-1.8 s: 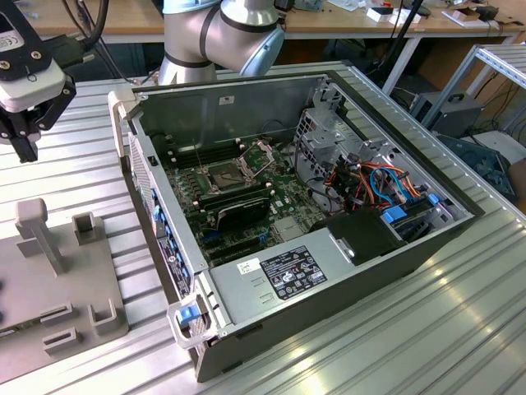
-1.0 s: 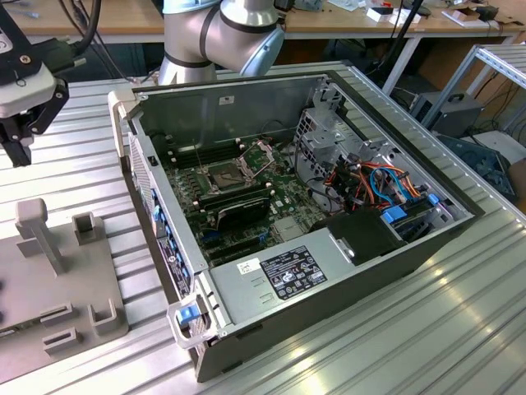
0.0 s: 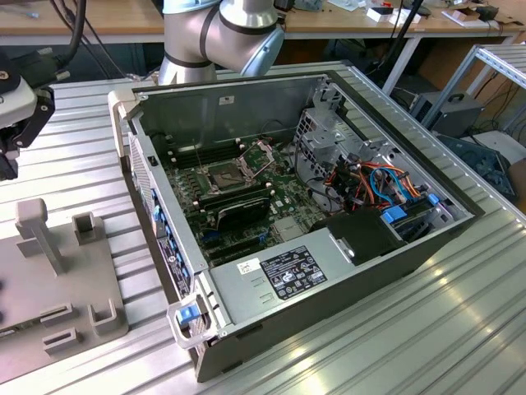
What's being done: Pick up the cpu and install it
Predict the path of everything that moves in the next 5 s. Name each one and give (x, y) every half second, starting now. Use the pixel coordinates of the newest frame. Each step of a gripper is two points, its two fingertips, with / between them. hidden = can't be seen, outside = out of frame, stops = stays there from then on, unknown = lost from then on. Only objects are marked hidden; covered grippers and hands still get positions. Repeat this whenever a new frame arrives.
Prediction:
gripper: (12, 175)/(12, 175) (4, 180)/(4, 180) outside outside outside outside outside outside stops

